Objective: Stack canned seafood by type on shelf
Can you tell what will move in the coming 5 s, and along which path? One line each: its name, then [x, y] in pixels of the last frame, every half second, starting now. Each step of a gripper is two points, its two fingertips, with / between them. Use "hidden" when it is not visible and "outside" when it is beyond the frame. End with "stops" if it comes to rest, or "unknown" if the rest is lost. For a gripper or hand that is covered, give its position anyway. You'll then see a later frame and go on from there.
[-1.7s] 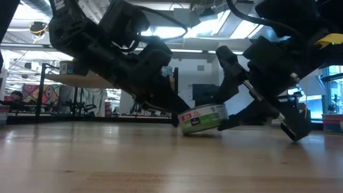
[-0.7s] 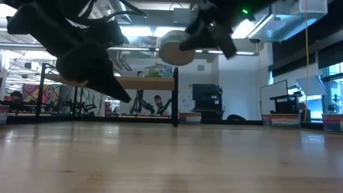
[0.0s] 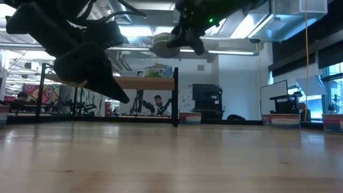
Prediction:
green and white tuna can: [166, 46] [162, 53] [159, 61] stops
blue and pink salmon can: [1, 116] [1, 116] [1, 116] [1, 116] [1, 116] [1, 116] [1, 116] [1, 116] [1, 116] [17, 117] [73, 120]
robot's left gripper: [127, 102]/[127, 102] [128, 101]/[128, 101] [128, 101]/[128, 101] [128, 101]/[128, 101] [128, 101]/[128, 101] [128, 101]/[128, 101] [115, 99]/[115, 98] [9, 88]/[9, 90] outside outside [77, 114]/[76, 114]
robot's right gripper: [168, 37]/[168, 31] [157, 52]/[158, 46] [159, 60]/[159, 50] [158, 56]/[159, 46] [163, 51]/[163, 43] [201, 48]/[193, 45] [238, 109]/[224, 94] [217, 124]/[205, 106] [207, 119]/[196, 105] [211, 120]/[200, 109] [214, 120]/[202, 108]

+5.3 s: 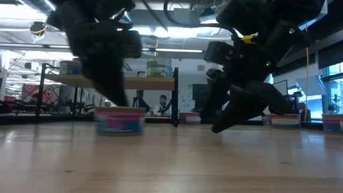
blue and pink salmon can: [120, 121] [125, 121] [131, 122] [134, 122] [140, 121] [142, 120] [143, 116] [144, 110] [147, 91] [150, 58] [152, 49]
robot's left gripper: [121, 119]/[120, 118] [127, 86]/[126, 84] [126, 97]/[124, 94] [120, 113]/[115, 113] [122, 119]/[118, 119] [124, 118]/[120, 118] [125, 117]/[121, 116] [126, 116]/[123, 114] [118, 97]/[115, 92] [94, 100]/[95, 97] [113, 68]/[111, 62]
robot's right gripper: [213, 119]/[201, 107] [203, 110]/[193, 101] [194, 101]/[184, 92] [179, 82]/[171, 75] [165, 101]/[154, 81] [169, 120]/[153, 95] [159, 126]/[144, 99] [152, 118]/[142, 97] [152, 105]/[146, 89] [154, 46]/[153, 35] [153, 41]/[153, 35]

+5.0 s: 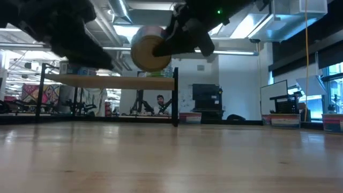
blue and pink salmon can: [152, 49] [153, 56] [144, 49] [139, 43] [129, 39] [110, 35] [95, 43] [85, 48] [80, 53] [79, 54] [78, 54]
robot's left gripper: [113, 68]/[111, 62] [133, 35]/[130, 30] [136, 41]/[131, 40] [138, 37]/[134, 36] [130, 33]/[128, 34] [108, 24]/[109, 26] [91, 34]/[94, 38] [88, 41]/[89, 46] [83, 48]/[81, 54] [82, 51]/[79, 57] [81, 53]/[77, 59]
robot's right gripper: [153, 41]/[153, 35] [157, 47]/[157, 43] [145, 35]/[147, 35] [138, 29]/[141, 30] [166, 21]/[165, 22] [225, 85]/[219, 81] [230, 107]/[227, 107] [232, 109]/[227, 109] [229, 108]/[226, 107] [228, 107]/[225, 106] [226, 105]/[223, 104]

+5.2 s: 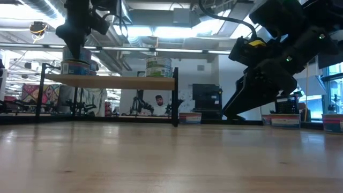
blue and pink salmon can: hidden hidden hidden hidden hidden hidden hidden hidden hidden [56, 122] [68, 122]
robot's left gripper: [81, 53]/[77, 59] [84, 51]/[76, 57] [102, 37]/[100, 38] [91, 22]/[86, 10] outside outside outside outside [9, 111]/[3, 109] [78, 108]/[77, 107] [109, 109]/[108, 108]
robot's right gripper: [226, 104]/[223, 104] [226, 102]/[222, 103] [226, 103]/[222, 103] [225, 103]/[221, 103] [222, 101]/[220, 101] [221, 101]/[220, 100] [218, 96]/[217, 96] [218, 96]/[217, 96] [217, 95]/[215, 95] stops

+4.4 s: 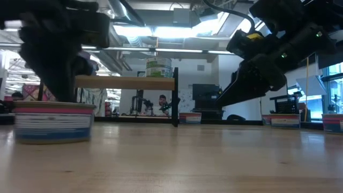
blue and pink salmon can: [54, 122] [66, 122] [78, 122] [89, 122] [92, 122] [93, 121] [90, 116] [89, 115] [90, 115] [93, 118] [97, 120]
robot's left gripper: [70, 108]/[69, 107] [103, 105]/[102, 105] [120, 100]/[119, 99] [87, 83]/[79, 79] [77, 101]/[68, 100] [82, 105]/[75, 105] [79, 111]/[73, 110] [80, 111]/[75, 110] stops
robot's right gripper: [216, 94]/[215, 94] [216, 94]/[215, 94] [216, 94]/[215, 94] [204, 70]/[203, 76] [176, 31]/[177, 44] [141, 49]/[144, 55] [125, 97]/[120, 80] [118, 105]/[108, 80] [110, 113]/[102, 84] [105, 114]/[99, 88] [108, 118]/[102, 93]

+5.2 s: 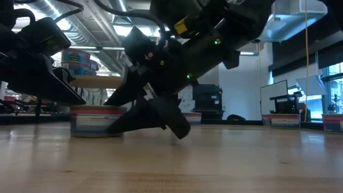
blue and pink salmon can: [98, 121] [99, 121] [99, 121] [99, 121] [99, 121] [97, 117] [96, 114] [94, 112] [104, 105] [122, 95] [132, 83]
robot's left gripper: [82, 109]/[76, 108] [85, 100]/[79, 97] [99, 98]/[95, 96] [97, 101]/[93, 99] [90, 110]/[85, 110] [85, 115]/[81, 114] [83, 114]/[79, 112] [84, 112]/[80, 110] [87, 110]/[84, 107] [89, 89]/[86, 84] [92, 82]/[89, 77]
robot's right gripper: [109, 118]/[104, 98] [108, 93]/[108, 78] [121, 63]/[121, 54] [109, 47]/[111, 43] [114, 68]/[111, 56] [111, 107]/[104, 77] [118, 117]/[110, 88] [104, 126]/[94, 94] [100, 119]/[95, 100] [121, 89]/[116, 74] [147, 51]/[141, 42]

